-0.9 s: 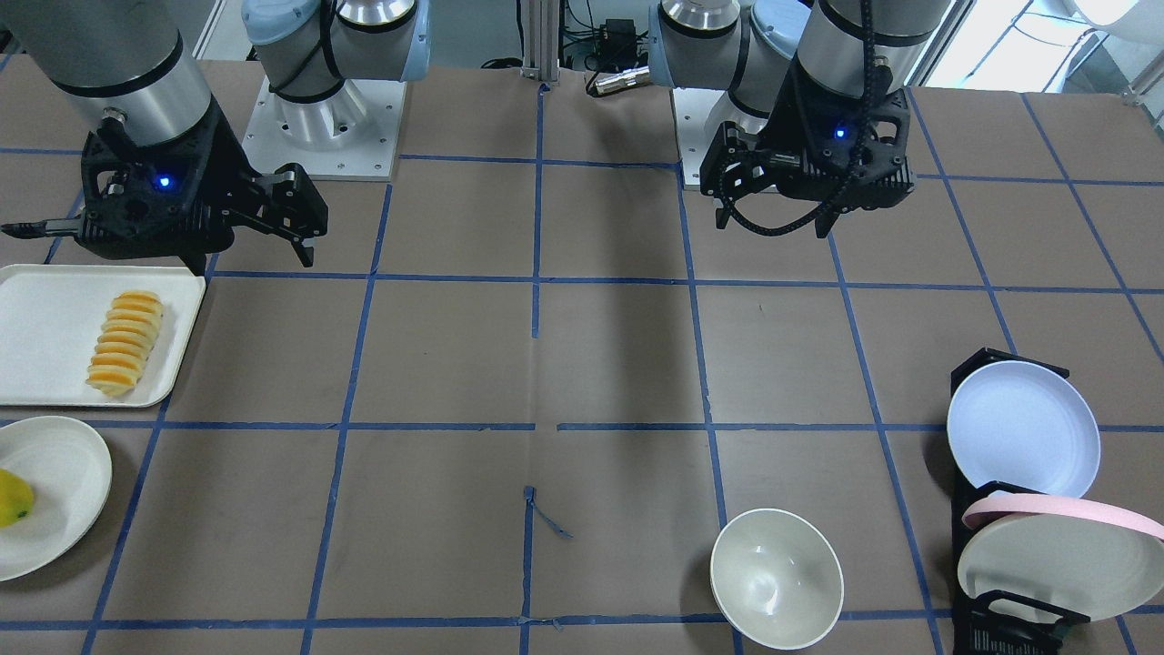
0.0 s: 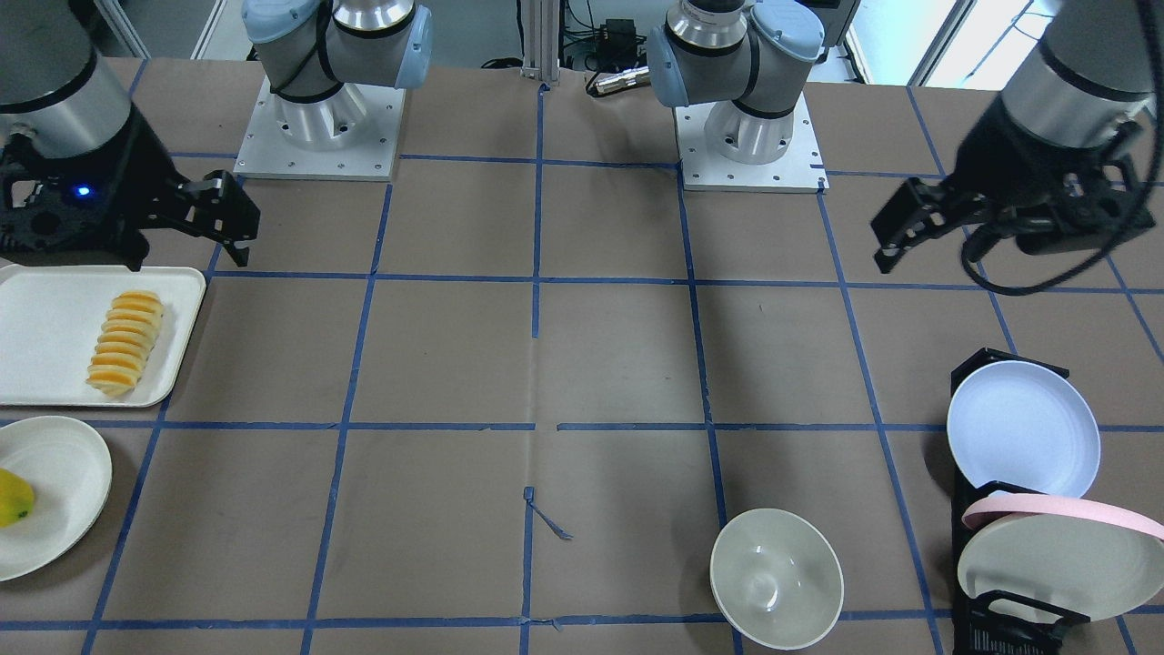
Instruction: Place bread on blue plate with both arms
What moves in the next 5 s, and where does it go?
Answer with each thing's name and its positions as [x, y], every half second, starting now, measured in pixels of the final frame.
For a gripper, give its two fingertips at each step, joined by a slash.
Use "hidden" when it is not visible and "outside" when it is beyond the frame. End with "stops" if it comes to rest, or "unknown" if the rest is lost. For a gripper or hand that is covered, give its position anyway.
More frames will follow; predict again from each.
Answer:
sliced yellow bread loaf: [125, 342] [125, 342] [125, 342] [125, 342] [125, 342] [122, 343] [94, 348] [66, 348] [74, 352] [170, 358] [288, 367]
blue plate: [1022, 429] [1022, 429] [1022, 429] [1022, 429] [1022, 429] [1024, 428] [1005, 403] [897, 367] [710, 389] [588, 414] [546, 424]
robot's left gripper: [962, 256]/[881, 266] [1078, 284]/[1021, 313] [1106, 334]/[1065, 369] [1101, 366]/[1067, 400] [1071, 384]/[1058, 397] [1066, 391]/[1066, 391] [1075, 364]/[1075, 364] [968, 320]/[968, 320] [785, 357]/[785, 357] [646, 404]/[646, 404] [606, 408]/[606, 408]
robot's right gripper: [245, 260]/[148, 264] [135, 298]/[51, 300] [141, 329]/[70, 329] [164, 341]/[99, 342] [166, 342]/[102, 343] [144, 347]/[124, 347] [113, 352]/[100, 352] [58, 352]/[46, 352] [56, 356]/[44, 357] [185, 361]/[173, 362] [309, 366]/[298, 367]

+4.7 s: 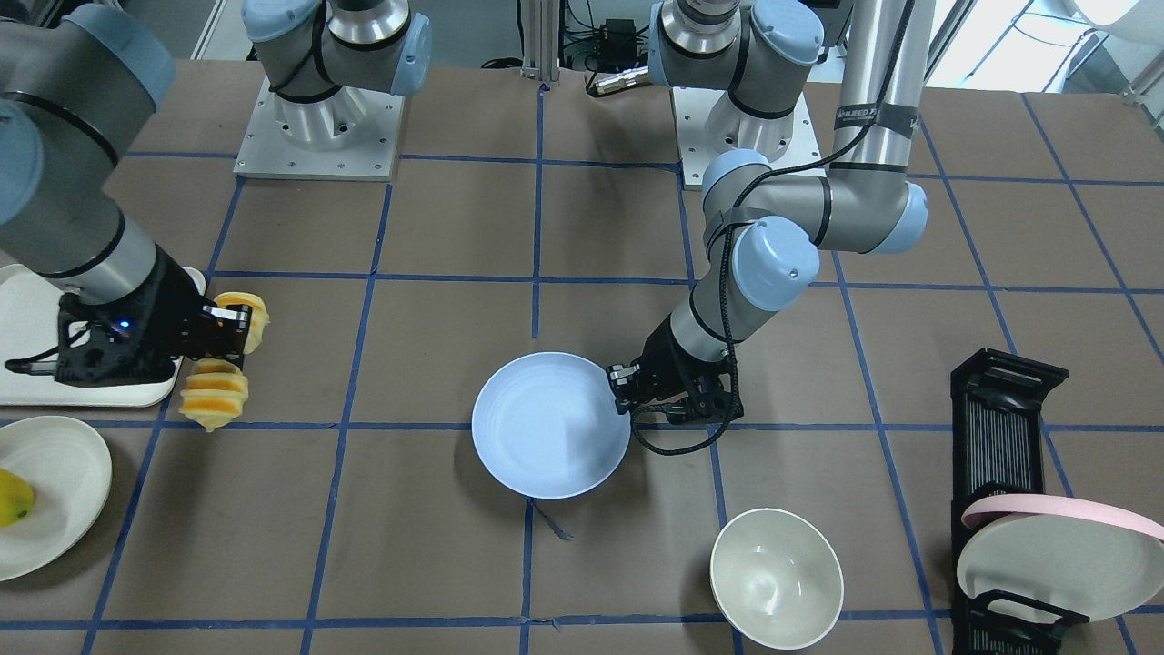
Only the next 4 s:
sliced yellow bread loaf: [226, 360] [330, 371] [428, 382] [479, 397] [518, 408] stops
robot's left gripper: [621, 407]/[621, 407] [625, 407]/[603, 409] [684, 361]/[617, 363] [725, 244]/[645, 240] [744, 168]/[660, 162] [751, 167]/[667, 161] [757, 184]/[672, 173] [816, 209]/[725, 204] [827, 211]/[734, 210]
robot's right gripper: [239, 363]/[227, 364] [348, 364]/[338, 365] [440, 384]/[430, 384] [505, 405]/[496, 405] [532, 408]/[510, 407] [554, 411]/[491, 409] [503, 415]/[432, 411] [338, 362]/[250, 360] [307, 273]/[208, 272]

